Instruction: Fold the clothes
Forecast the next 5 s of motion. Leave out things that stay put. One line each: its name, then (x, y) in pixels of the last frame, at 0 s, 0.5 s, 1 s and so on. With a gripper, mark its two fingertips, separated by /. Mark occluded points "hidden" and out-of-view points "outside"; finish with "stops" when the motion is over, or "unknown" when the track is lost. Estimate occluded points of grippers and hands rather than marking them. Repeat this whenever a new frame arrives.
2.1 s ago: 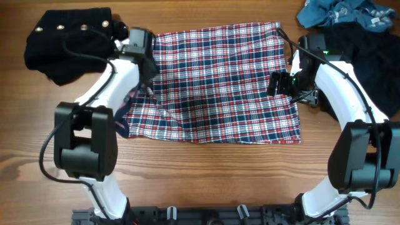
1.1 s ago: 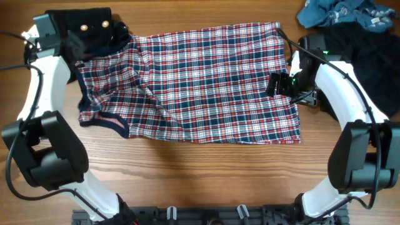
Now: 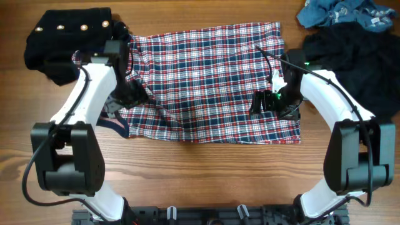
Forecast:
red and navy plaid garment: (195, 87) (195, 87) (195, 87) (195, 89) (196, 93) (196, 94) (194, 98) stops
robot's left gripper: (121, 114)/(143, 104) (116, 127)/(136, 115) (115, 126)/(133, 114) (122, 138)/(140, 125) (126, 148)/(147, 132) (120, 152)/(140, 132) (107, 155)/(128, 134) (99, 140)/(122, 119) (99, 140)/(119, 117) (71, 148)/(88, 121) (74, 148)/(90, 123)
robot's right gripper: (251, 113)/(277, 117) (257, 115)/(284, 119) (258, 120)/(285, 125) (259, 128)/(287, 133) (259, 133)/(287, 140) (269, 125)/(294, 140) (273, 121)/(298, 135) (277, 103)/(303, 116) (274, 106)/(299, 118) (273, 110)/(298, 122) (272, 115)/(298, 127)

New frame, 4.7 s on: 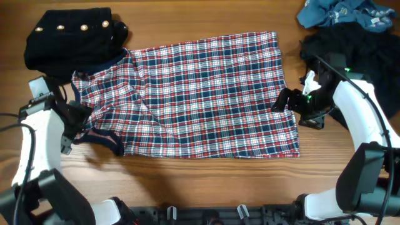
red and navy plaid garment: (193, 100) (193, 100) (193, 100) (193, 100) (193, 100) (193, 100) (192, 100) (195, 98) (200, 95) (203, 93) (205, 98)
robot's left gripper: (68, 145)/(84, 117) (77, 142)/(87, 127) (82, 133)/(82, 133) (80, 130)/(81, 130) (79, 127)/(79, 127) (79, 128)/(80, 128) (80, 128)/(80, 128) (80, 129)/(80, 129) (68, 119)/(68, 119) (55, 124)/(55, 124) (56, 123)/(56, 123)
robot's right gripper: (273, 110)/(298, 123) (273, 120)/(299, 133) (283, 123)/(309, 139) (286, 124)/(309, 142) (280, 128)/(301, 145) (278, 133)/(300, 150) (281, 140)/(290, 148) (289, 128)/(289, 128) (300, 107)/(300, 107) (318, 110)/(318, 110) (323, 108)/(323, 108)

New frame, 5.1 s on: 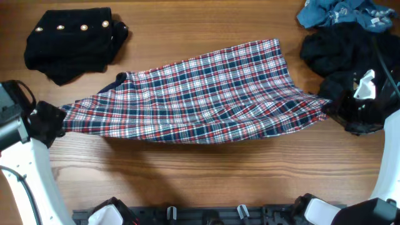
robot's left gripper: (54, 123)/(54, 123) (46, 115)/(46, 115) (59, 115)/(59, 115) (57, 112)/(57, 112) (56, 120)/(62, 110) (50, 125)/(66, 102) (74, 92)/(99, 75) (96, 82)/(121, 77) (108, 86)/(126, 84) (116, 89)/(125, 88) (119, 91)/(124, 91)
robot's right gripper: (323, 109)/(323, 109) (330, 97)/(330, 97) (318, 89)/(318, 89) (302, 89)/(302, 89) (297, 84)/(308, 91) (295, 84)/(306, 91) (290, 69)/(305, 74) (283, 63)/(298, 66) stops

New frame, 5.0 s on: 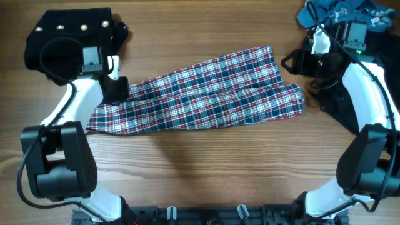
red and navy plaid garment: (204, 97) (204, 97) (194, 90) (191, 86) (191, 86) (191, 86) (191, 86) (191, 86) (190, 86) (189, 87) (193, 81)
robot's left gripper: (119, 91)/(124, 91) (122, 91)/(122, 91) (113, 65)/(113, 65) (101, 70)/(122, 66) (102, 75)/(123, 70) (99, 69)/(120, 65) (102, 67)/(124, 62) (103, 68)/(125, 63) (109, 69)/(119, 67) (116, 73)/(116, 73) (110, 61)/(110, 61)
robot's right gripper: (282, 63)/(298, 65) (282, 63)/(298, 65) (283, 63)/(298, 65) (282, 61)/(298, 65) (273, 52)/(288, 55) (266, 52)/(280, 53) (267, 53)/(282, 55) (259, 55)/(274, 56) (260, 53)/(271, 54) (257, 59)/(257, 59) (270, 45)/(270, 45)

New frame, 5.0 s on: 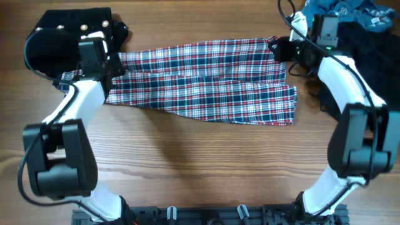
red and navy plaid garment: (193, 81) (191, 83) (192, 92) (202, 106) (200, 104) (195, 100) (194, 103) (192, 110) (186, 115) stops
robot's left gripper: (110, 61)/(110, 61) (106, 58)/(106, 58) (113, 85)/(113, 85) (101, 91)/(101, 91) (95, 88)/(96, 88) (87, 74)/(87, 74) (102, 77)/(102, 77) (103, 93)/(103, 93) (93, 97)/(117, 88) (114, 90)/(140, 82) (144, 98)/(170, 99)
robot's right gripper: (270, 45)/(270, 45) (267, 60)/(267, 60) (268, 80)/(268, 80) (295, 90)/(296, 90) (284, 86)/(284, 87) (288, 81)/(288, 81) (288, 90)/(289, 90) (288, 106)/(290, 107) (276, 94)/(299, 102) (259, 96)/(278, 98) (220, 110)/(236, 106)

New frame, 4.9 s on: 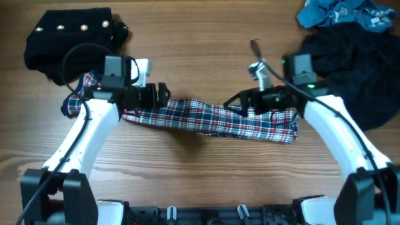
red and navy plaid garment: (186, 115) (186, 115) (186, 115) (185, 112) (188, 105) (195, 103) (196, 103) (198, 100) stops
robot's left gripper: (143, 95)/(169, 95) (143, 105)/(167, 106) (143, 110)/(167, 110) (139, 101)/(165, 102) (137, 100)/(163, 100) (111, 103)/(139, 98) (94, 93)/(123, 86) (93, 102)/(117, 87) (98, 107)/(121, 90) (89, 110)/(106, 90) (79, 117)/(92, 96)
robot's right gripper: (223, 106)/(240, 102) (230, 116)/(231, 116) (234, 124)/(234, 124) (234, 121)/(234, 121) (249, 107)/(249, 107) (250, 104)/(250, 104) (250, 104)/(250, 104) (241, 95)/(259, 99) (245, 80)/(267, 84) (256, 91)/(280, 93) (257, 92)/(282, 94)

